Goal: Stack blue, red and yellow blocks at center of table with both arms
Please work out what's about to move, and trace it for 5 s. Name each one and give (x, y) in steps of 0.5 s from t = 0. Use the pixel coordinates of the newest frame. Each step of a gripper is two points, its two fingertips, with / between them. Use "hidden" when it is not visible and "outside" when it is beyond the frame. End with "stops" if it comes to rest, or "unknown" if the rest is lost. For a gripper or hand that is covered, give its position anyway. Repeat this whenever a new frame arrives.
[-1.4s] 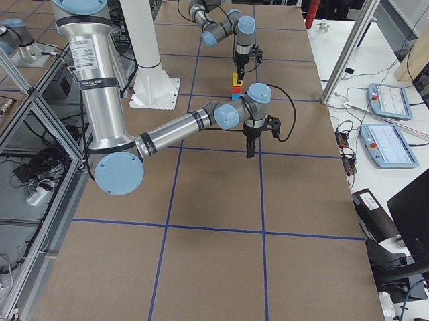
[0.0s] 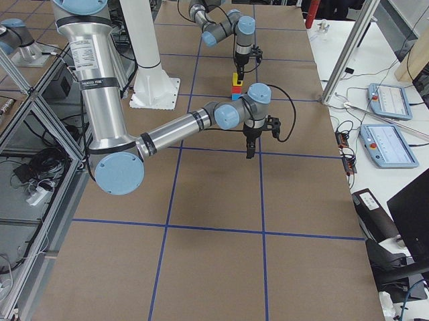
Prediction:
robot's left gripper: (239, 77)/(239, 83) (239, 78)/(239, 83) (239, 78)/(239, 83) (239, 78)/(239, 83) (239, 76)/(239, 84) (239, 69)/(239, 79) (236, 44)/(234, 52) (247, 13)/(243, 20) outside/(245, 1) outside outside
robot's right gripper: (248, 142)/(249, 157) (248, 142)/(249, 158) (248, 142)/(249, 158) (248, 142)/(249, 158) (248, 142)/(249, 158) (248, 143)/(248, 158) (247, 147)/(247, 163) (236, 160)/(235, 179) (233, 167)/(233, 188) (237, 165)/(236, 186) (239, 171)/(238, 191)

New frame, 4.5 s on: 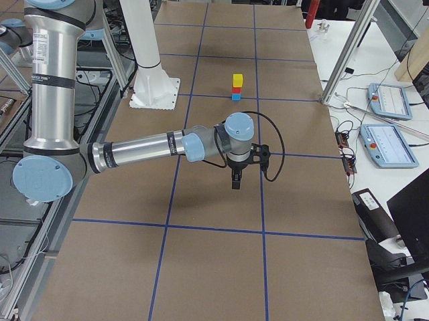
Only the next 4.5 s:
robot's right gripper: (237, 165)/(236, 186) (239, 171)/(238, 191) (239, 173)/(237, 193) (239, 175)/(238, 195) (240, 175)/(238, 195) (239, 176)/(237, 196) (237, 180)/(235, 200) (233, 192)/(230, 214) (229, 195)/(227, 218) (228, 194)/(226, 217)

